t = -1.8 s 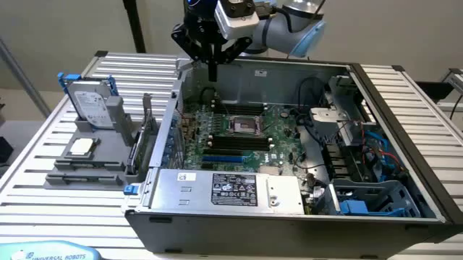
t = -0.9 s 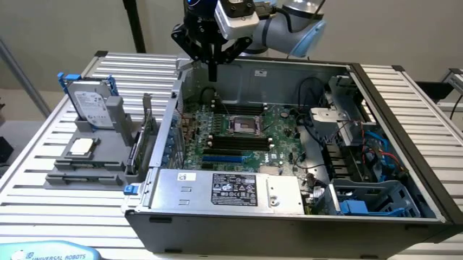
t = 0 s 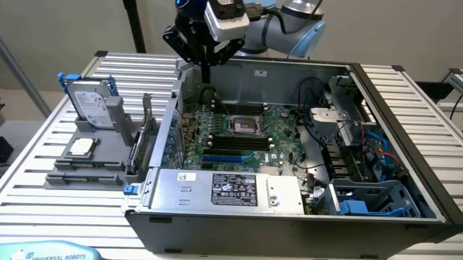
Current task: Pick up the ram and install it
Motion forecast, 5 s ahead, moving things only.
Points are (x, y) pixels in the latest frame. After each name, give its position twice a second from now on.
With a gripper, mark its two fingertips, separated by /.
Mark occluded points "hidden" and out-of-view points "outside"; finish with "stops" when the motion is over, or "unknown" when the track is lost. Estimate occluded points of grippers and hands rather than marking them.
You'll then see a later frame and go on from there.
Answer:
gripper: (208, 79)/(208, 79) (197, 82)/(197, 82) (184, 84)/(184, 84) (171, 86)/(170, 86) (157, 87)/(157, 87) (144, 89)/(144, 89) (130, 90)/(130, 90) (117, 92)/(117, 92) (103, 94)/(103, 94) (90, 96)/(90, 96) (76, 98)/(76, 98)

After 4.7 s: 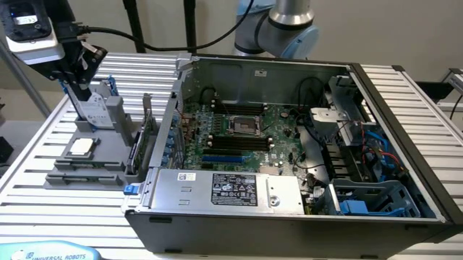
gripper: (84, 97)/(84, 97) (71, 99)/(71, 99) (62, 102)/(62, 102) (58, 106)/(58, 106) stops

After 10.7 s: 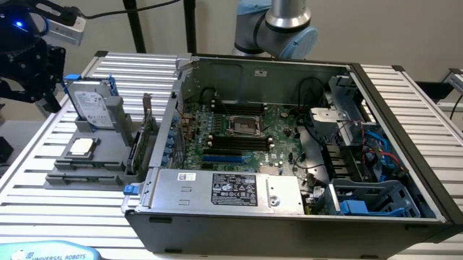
gripper: (54, 109)/(54, 109) (54, 109)/(54, 109) (54, 110)/(54, 110) (55, 112)/(55, 112) (56, 115)/(56, 115) (58, 117)/(58, 118) (61, 122)/(60, 122) (64, 127)/(64, 127) (65, 131)/(65, 131) (68, 133)/(65, 137) (71, 134)/(65, 145)

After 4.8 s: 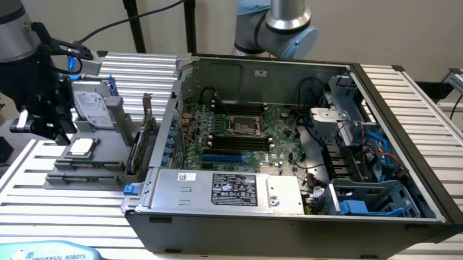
gripper: (70, 133)/(65, 142) (72, 136)/(66, 148) (74, 141)/(68, 153) (75, 147)/(69, 158) (77, 151)/(71, 162) (79, 154)/(73, 165) (81, 157)/(75, 169) (82, 161)/(77, 172) (84, 165)/(78, 176) (85, 168)/(80, 179) (87, 170)/(82, 182)

